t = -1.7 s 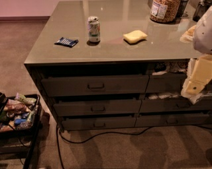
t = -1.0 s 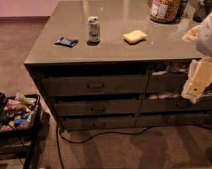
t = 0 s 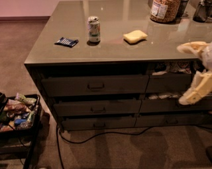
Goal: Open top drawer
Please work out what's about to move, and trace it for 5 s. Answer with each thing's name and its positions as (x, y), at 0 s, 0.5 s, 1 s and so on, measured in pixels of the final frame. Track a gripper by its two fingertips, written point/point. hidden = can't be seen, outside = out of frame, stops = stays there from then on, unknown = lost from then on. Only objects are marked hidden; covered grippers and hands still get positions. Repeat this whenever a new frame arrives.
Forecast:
grey drawer with orange snack packets: (172, 120) (172, 120) (175, 125) (179, 134) (182, 143) (183, 144) (180, 137) (176, 127) (174, 123) (172, 120) (172, 120)
robot gripper: (178, 48)/(181, 102) (172, 49)/(173, 102) (164, 54)/(162, 106) (157, 59)/(151, 110) (154, 60)/(148, 111) (153, 60)/(147, 110) (148, 65)/(139, 112) (143, 69)/(132, 112) (140, 69)/(130, 111) (135, 73)/(125, 111) (133, 72)/(123, 110)

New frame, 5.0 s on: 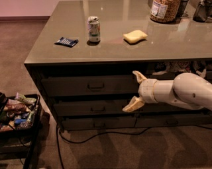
robot gripper: (133, 72)/(123, 110) (129, 72)/(119, 109) (125, 72)/(116, 107) (123, 72)/(114, 106) (123, 71)/(113, 103) (123, 69)/(113, 100) (124, 69)/(113, 99) (124, 70)/(112, 100) (125, 69)/(113, 97) (125, 67)/(113, 95) (125, 67)/(113, 95)

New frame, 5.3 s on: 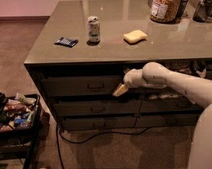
grey drawer with popcorn bags: (183, 79) (183, 79) (183, 79) (183, 79) (183, 79) (183, 79) (183, 79) (183, 80) (184, 84) (186, 87) (187, 91)
robot gripper: (125, 67)/(113, 95) (123, 68)/(112, 93) (119, 72)/(113, 86) (118, 73)/(113, 85) (119, 73)/(113, 87) (118, 73)/(113, 88) (118, 73)/(112, 89) (118, 73)/(112, 89) stops

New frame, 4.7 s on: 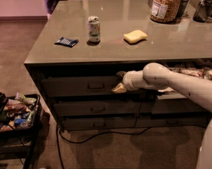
grey drawer with popcorn bags: (186, 89) (187, 93) (188, 96) stops
robot gripper: (117, 74)/(112, 90) (117, 74)/(112, 91) (119, 71)/(111, 95) (121, 68)/(111, 98) (120, 67)/(111, 96) (119, 68)/(110, 93) (116, 71)/(110, 87) (115, 73)/(111, 84) stops

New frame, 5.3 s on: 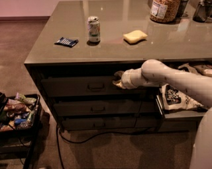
robot gripper: (114, 75)/(113, 82) (114, 75)/(113, 81) (114, 75)/(113, 81) (114, 75)/(112, 83) (114, 74)/(111, 88) (117, 71)/(111, 93) (120, 68)/(111, 97) (123, 67)/(113, 97) (122, 68)/(113, 97) (120, 71)/(114, 90) (118, 74)/(114, 84)

